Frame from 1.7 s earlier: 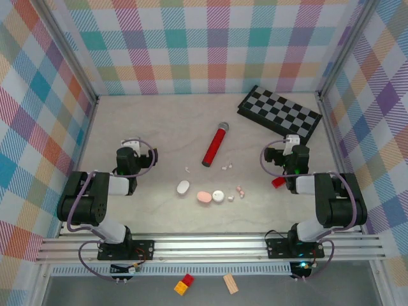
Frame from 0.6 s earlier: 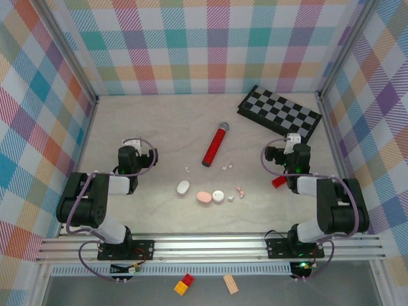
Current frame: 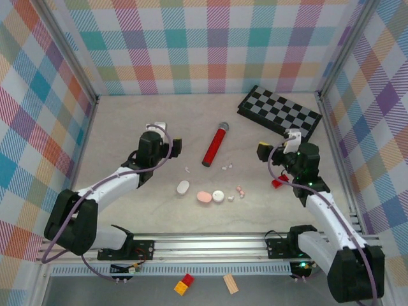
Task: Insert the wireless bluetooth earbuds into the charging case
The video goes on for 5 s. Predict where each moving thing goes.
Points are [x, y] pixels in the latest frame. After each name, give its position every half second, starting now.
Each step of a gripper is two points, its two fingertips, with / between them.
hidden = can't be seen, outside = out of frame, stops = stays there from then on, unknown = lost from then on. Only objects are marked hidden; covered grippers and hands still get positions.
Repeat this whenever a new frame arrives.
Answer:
pink charging case: [204, 197] [204, 197] [204, 197] hidden [204, 197] [205, 191] [208, 176] [212, 167] [215, 161] [213, 169] [213, 169]
robot's left gripper: [153, 137]/[176, 139] [151, 142]/[173, 141] [148, 145]/[169, 142] [148, 146]/[169, 143] [148, 146]/[169, 143] [148, 145]/[169, 143] [164, 144]/[182, 148] [197, 156]/[206, 168] [211, 170]/[213, 183] [213, 171]/[213, 181] [215, 170]/[214, 180]
robot's right gripper: [260, 144]/[280, 142] [221, 180]/[236, 169] [199, 200]/[213, 185] [200, 207]/[210, 192] [204, 206]/[210, 196] [205, 204]/[210, 197] [209, 185]/[214, 178] [219, 166]/[224, 160] [217, 169]/[220, 162] [217, 177]/[219, 169] [217, 178]/[218, 171]

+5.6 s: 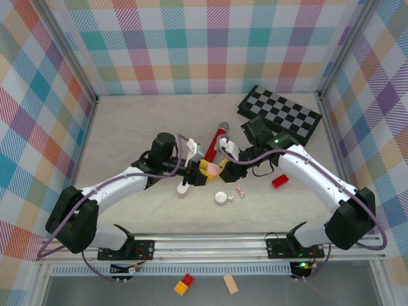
pink charging case: [213, 170] [213, 170] [214, 170] [214, 169] [215, 167] [215, 164] [211, 158] [206, 154] [205, 152] stops
robot's left gripper: [215, 172]/[215, 179] [215, 172]/[215, 179] [216, 173]/[215, 179] [216, 170]/[216, 176] [215, 172]/[215, 178] [215, 168]/[215, 175] [210, 162]/[211, 169] [205, 158]/[207, 164] stops
robot's right gripper: [217, 178]/[219, 171] [217, 178]/[219, 171] [217, 179]/[220, 168] [218, 174]/[223, 160] [220, 167]/[226, 154] [222, 163]/[229, 148] [244, 152]/[256, 148] [243, 179]/[254, 183] [237, 186]/[247, 190] [235, 189]/[244, 193] [235, 190]/[242, 193]

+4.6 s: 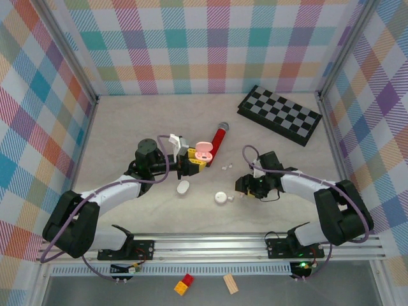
pink earbud: [242, 194] [240, 194] [238, 194] [236, 195] [235, 196] [234, 196] [234, 195] [233, 198] [231, 200] [231, 202] [230, 204]
robot's right gripper: [235, 190]/[244, 193] [235, 190]/[242, 193] [234, 191]/[241, 194] [234, 192]/[238, 194] [232, 191]/[238, 194] [230, 187]/[237, 189] [230, 188]/[236, 190] [229, 193]/[235, 194] [228, 196]/[233, 197] [227, 198]/[232, 199] [227, 201]/[232, 202]

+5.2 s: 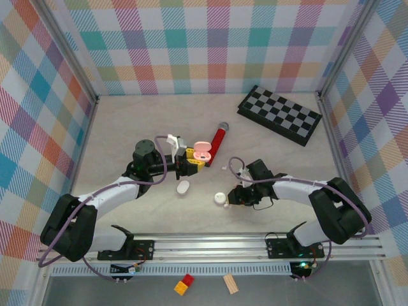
robot's right gripper: [228, 203]/[233, 204] [229, 203]/[233, 203] [241, 192]/[244, 192] [249, 184]/[253, 183] [254, 180]/[258, 179] [250, 174]/[254, 173] [237, 159]/[242, 158] [215, 151]/[219, 150] [209, 153]/[213, 151] [207, 154]/[211, 153] [203, 156]/[209, 154]

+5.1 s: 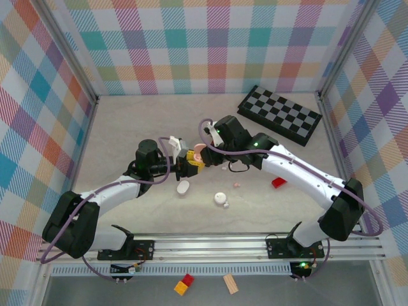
pink earbud: [237, 185] [237, 185] [237, 185] [237, 185] hidden hidden hidden hidden [236, 193] [234, 193] [233, 194]
robot's right gripper: [203, 157]/[210, 154] [203, 157]/[214, 152] [228, 170]/[239, 166] [233, 176]/[243, 177] [229, 179]/[239, 181] [231, 183]/[239, 184] [231, 182]/[240, 183] [227, 180]/[235, 181] [230, 187]/[237, 188] [229, 191]/[235, 192] [229, 193]/[234, 194]

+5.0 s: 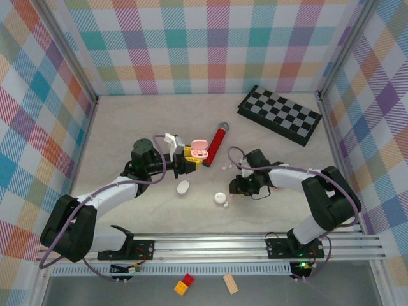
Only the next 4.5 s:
pink earbud: [233, 194] [233, 194] hidden hidden hidden hidden hidden hidden [195, 153] [195, 153]
robot's right gripper: [229, 193]/[234, 194] [231, 192]/[235, 193] [230, 169]/[234, 169] [215, 153]/[219, 152] [200, 150]/[204, 149] [194, 151]/[198, 150] [192, 152]/[196, 151] [192, 153]/[197, 151] [196, 154]/[204, 151] [203, 138]/[213, 135]

